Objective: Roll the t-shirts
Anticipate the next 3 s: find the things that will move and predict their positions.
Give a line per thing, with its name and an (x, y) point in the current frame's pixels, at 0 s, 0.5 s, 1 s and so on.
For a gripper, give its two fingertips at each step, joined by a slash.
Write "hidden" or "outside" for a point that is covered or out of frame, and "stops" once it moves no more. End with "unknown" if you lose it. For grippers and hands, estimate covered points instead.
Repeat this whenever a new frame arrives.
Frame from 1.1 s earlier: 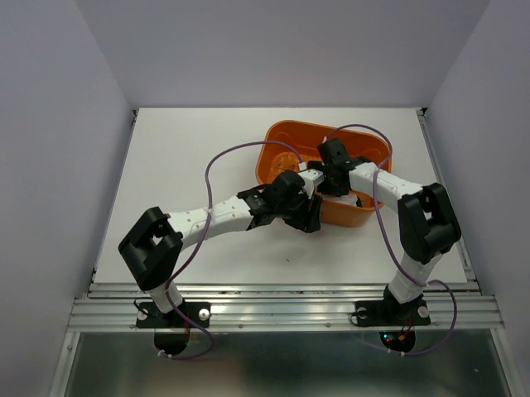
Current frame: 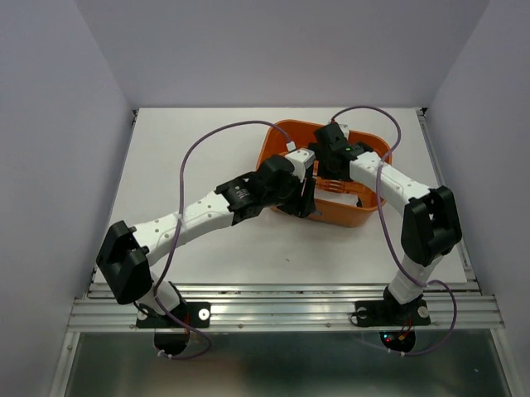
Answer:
robot's left gripper: (301, 201)/(315, 208) (291, 189)/(307, 196) (283, 183)/(299, 188) (286, 204)/(300, 210) (292, 209)/(305, 215) (291, 209)/(305, 214) (277, 170)/(297, 177)
robot's right gripper: (313, 174)/(339, 177) (319, 168)/(345, 171) (317, 186)/(341, 189) (315, 188)/(340, 191) (314, 191)/(338, 193) (318, 185)/(344, 187) (349, 142)/(378, 151)

